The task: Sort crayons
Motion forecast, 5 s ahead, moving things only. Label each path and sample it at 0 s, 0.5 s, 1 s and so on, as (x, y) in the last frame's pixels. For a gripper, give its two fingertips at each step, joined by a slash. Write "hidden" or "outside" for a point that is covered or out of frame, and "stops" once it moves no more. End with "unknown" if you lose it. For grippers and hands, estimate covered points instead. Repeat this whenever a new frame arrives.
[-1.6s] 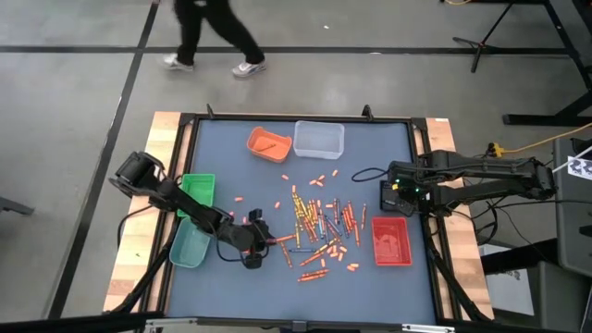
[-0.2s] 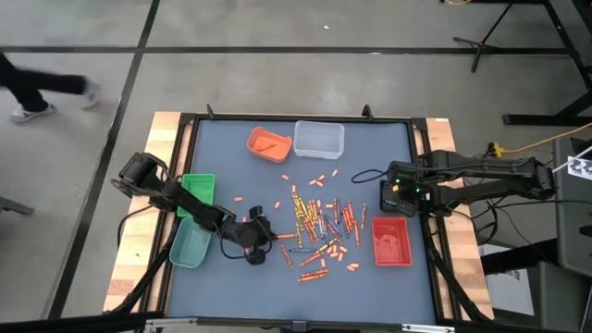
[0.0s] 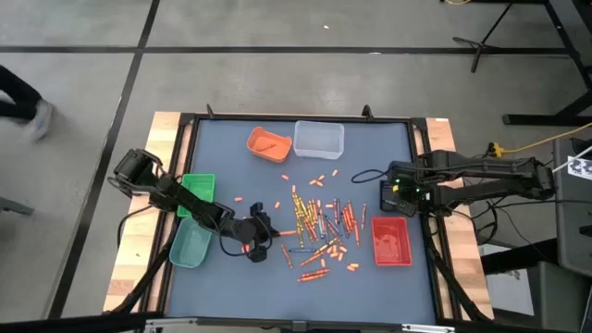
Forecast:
orange crayon: (284, 233) (287, 199) (284, 167) (270, 148) stops
robot's left gripper: (280, 233)/(280, 234) (287, 207)/(287, 207) (284, 166)/(284, 166) (275, 147)/(275, 147) (269, 149)/(270, 150) stops
robot's right gripper: (404, 200)/(406, 195) (404, 200)/(406, 195) (404, 200)/(406, 195) (400, 199)/(402, 194) (387, 196)/(389, 192) (365, 189)/(367, 185) (358, 193)/(360, 188) (352, 203)/(355, 199) (350, 204)/(352, 201) stops

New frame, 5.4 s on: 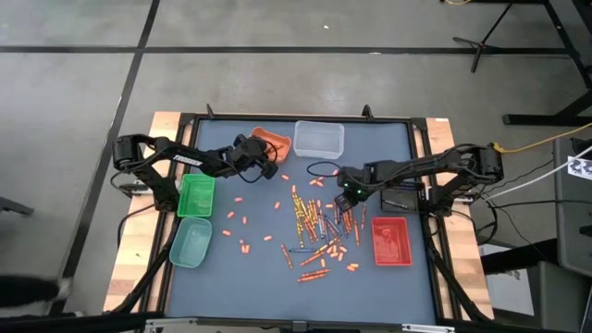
orange crayon: (351, 213) (351, 213) (351, 214) (350, 213) (349, 211) hidden hidden hidden (268, 141) (268, 145) (271, 150)
robot's left gripper: (268, 149)/(271, 151) (268, 149)/(271, 151) (269, 149)/(271, 151) (269, 149)/(271, 151) (273, 143)/(276, 146) (277, 141)/(280, 144) (279, 153)/(281, 157) (282, 166)/(283, 170) (283, 173)/(284, 177) stops
robot's right gripper: (347, 201)/(351, 199) (347, 206)/(351, 203) (348, 207)/(352, 204) (350, 205)/(351, 205) (346, 203)/(347, 203) (324, 189)/(324, 188) (305, 149)/(305, 148) (286, 133)/(287, 132) (264, 134)/(265, 133) (263, 133)/(265, 130) (273, 140)/(276, 134)

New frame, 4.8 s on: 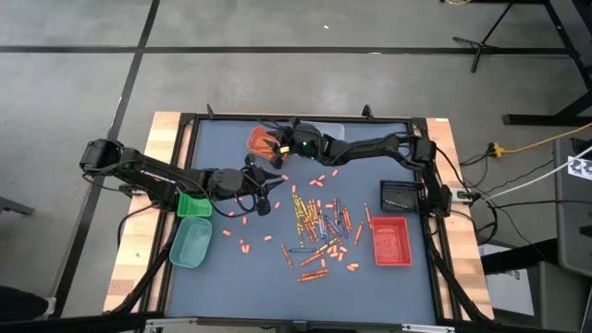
robot's left gripper: (283, 177)/(284, 181) (286, 191)/(287, 194) (299, 202)/(300, 209) (309, 210)/(308, 217) (304, 209)/(301, 216) (303, 209)/(300, 215) (300, 210)/(297, 217) (300, 210)/(297, 216) (297, 210)/(295, 216) (293, 213)/(292, 218) (292, 215)/(291, 216)
robot's right gripper: (265, 138)/(268, 132) (292, 143)/(294, 136) (332, 154)/(333, 147) (360, 167)/(362, 161) (365, 176)/(367, 169) stops

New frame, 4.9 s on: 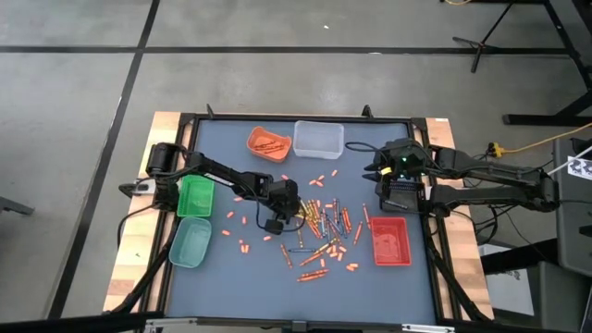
yellow crayon: (299, 216) hidden hidden hidden hidden hidden (189, 200) stops
robot's left gripper: (292, 215)/(291, 217) (291, 212)/(291, 212) (253, 199)/(253, 199) (211, 194)/(211, 194) (201, 193)/(202, 193) (206, 193)/(211, 195) (269, 186)/(272, 189) (292, 217)/(295, 219) (295, 228)/(299, 228) (299, 230)/(303, 230) (306, 228)/(309, 227)

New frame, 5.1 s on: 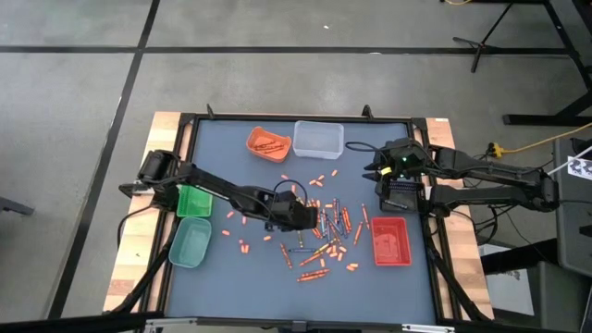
green crayon with yellow wrapper: (300, 235) (300, 235) (302, 234) (305, 234) (308, 234) (307, 233) (301, 230) (287, 215) (244, 193) (207, 189) (194, 196)
yellow crayon: (297, 205) (297, 205) (297, 205) (297, 205) (297, 205) (297, 205) hidden hidden (282, 203) stops
green crayon with yellow wrapper: hidden (302, 210) (302, 210) (302, 210) (302, 210) hidden hidden hidden (280, 206) stops
robot's left gripper: (303, 227)/(307, 227) (300, 232)/(304, 232) (294, 231)/(299, 231) (302, 231)/(306, 231) (307, 229)/(311, 228) (305, 230)/(307, 230) (305, 229)/(305, 229) (283, 208)/(284, 208) (231, 183)/(231, 184) (210, 187)/(210, 187) (203, 188)/(206, 189)

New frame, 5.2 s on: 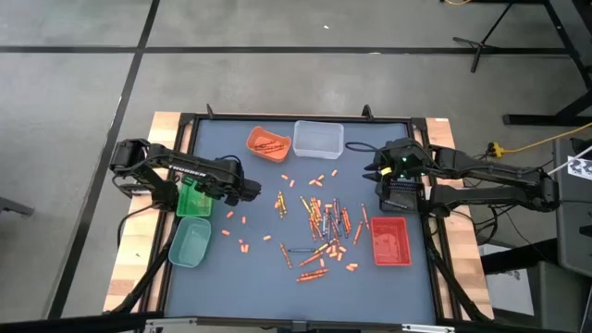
yellow crayon: (282, 203) (282, 203) (282, 203) (282, 203) (282, 203) (282, 203) (282, 203) hidden hidden hidden (294, 202)
robot's left gripper: (202, 188)/(207, 190) (225, 191)/(231, 192) (273, 184)/(278, 184) (279, 190)/(283, 191) (277, 199)/(282, 200) (278, 202)/(282, 204) (278, 201)/(283, 202) (279, 200)/(281, 201) (282, 199)/(282, 199) (281, 191)/(281, 191) (242, 184)/(243, 184)
robot's right gripper: (363, 176)/(365, 170) (363, 176)/(365, 170) (363, 176)/(365, 170) (362, 177)/(364, 170) (360, 180)/(361, 174) (355, 180)/(357, 174) (354, 180)/(356, 174) (354, 180)/(356, 174) (354, 180)/(356, 174) (349, 176)/(350, 169) (340, 169)/(343, 163)

